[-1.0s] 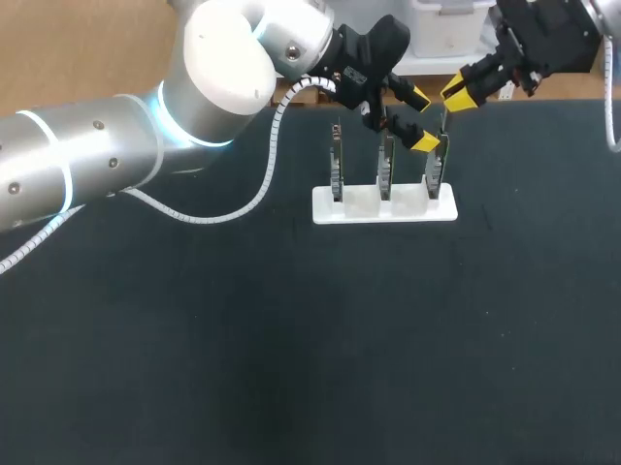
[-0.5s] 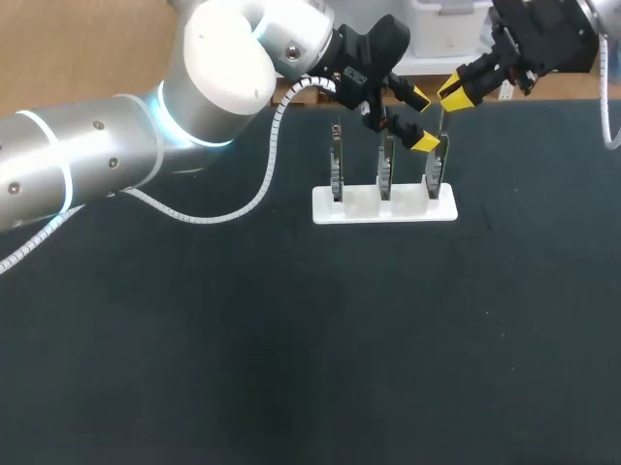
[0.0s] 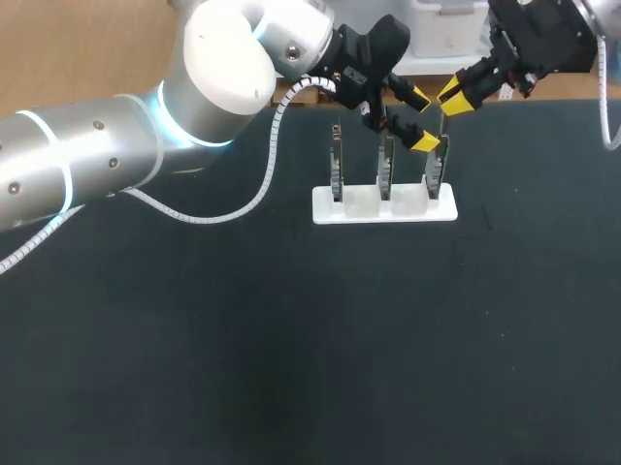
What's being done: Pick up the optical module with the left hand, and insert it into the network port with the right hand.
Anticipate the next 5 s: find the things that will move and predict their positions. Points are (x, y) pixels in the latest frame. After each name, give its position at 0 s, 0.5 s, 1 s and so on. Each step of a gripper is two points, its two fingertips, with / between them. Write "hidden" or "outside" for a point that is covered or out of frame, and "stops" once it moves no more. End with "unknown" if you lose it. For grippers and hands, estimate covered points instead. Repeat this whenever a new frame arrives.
robot's right gripper: (444, 108)/(442, 102) (444, 109)/(442, 103) (442, 112)/(440, 107) (442, 115)/(440, 109) (447, 112)/(442, 87) (468, 118)/(465, 87) (464, 103)/(464, 99) (444, 106)/(444, 105) (440, 113)/(440, 112) (444, 116)/(444, 116) (446, 114)/(446, 113)

